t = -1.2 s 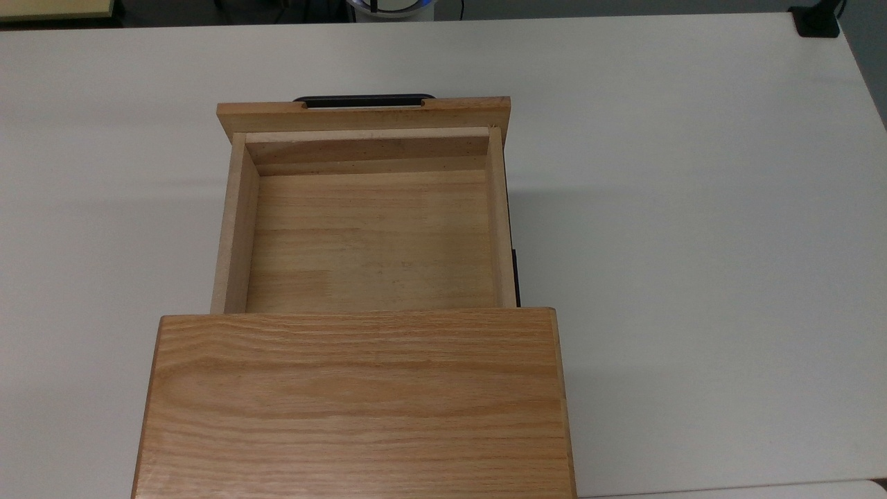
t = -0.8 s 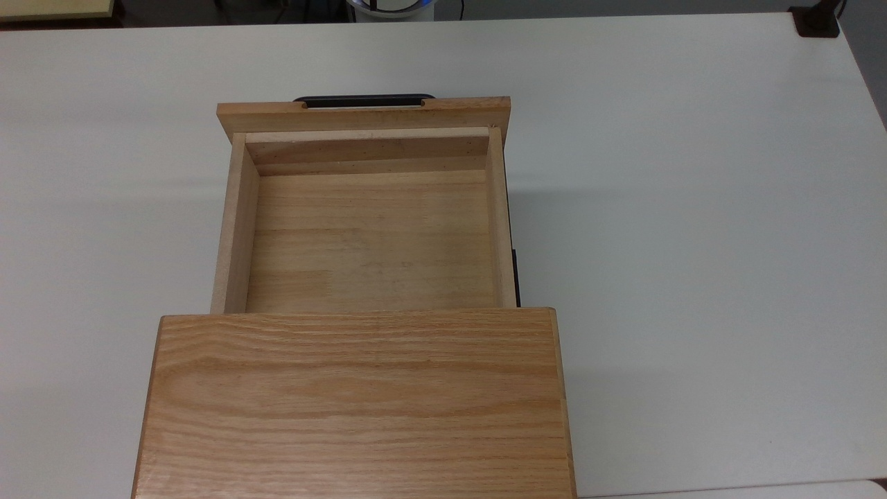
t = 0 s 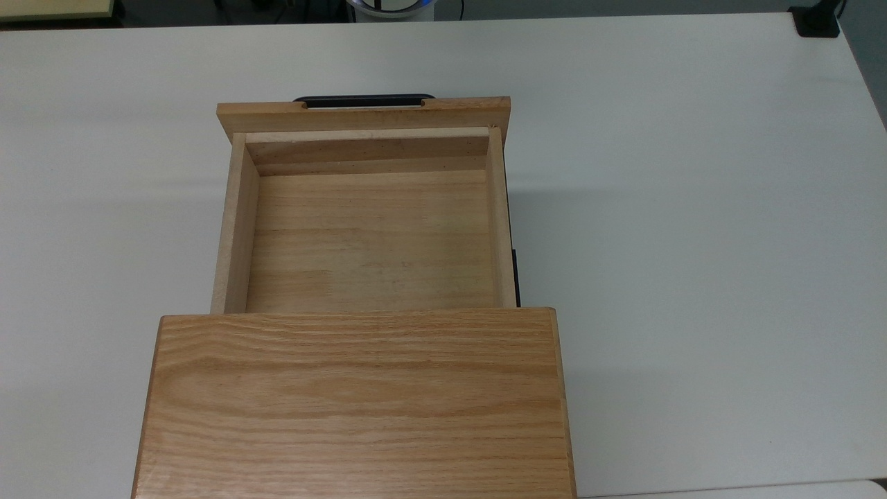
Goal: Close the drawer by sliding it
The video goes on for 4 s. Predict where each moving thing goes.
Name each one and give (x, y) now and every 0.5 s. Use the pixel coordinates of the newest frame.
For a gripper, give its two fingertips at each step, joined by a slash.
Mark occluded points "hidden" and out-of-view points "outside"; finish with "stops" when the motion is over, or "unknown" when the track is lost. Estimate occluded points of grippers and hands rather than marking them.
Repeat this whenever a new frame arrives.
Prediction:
wooden drawer with black handle: (367, 226) (367, 226) (367, 226) (367, 232) (366, 283) (364, 357) (363, 409) (362, 434) (362, 434)
black robot gripper: outside outside (352, 49)/(360, 49) (364, 100)/(373, 100) (379, 175)/(387, 175) (387, 249)/(396, 249) (385, 300)/(396, 300) (374, 316)/(386, 316) (358, 238)/(374, 241)

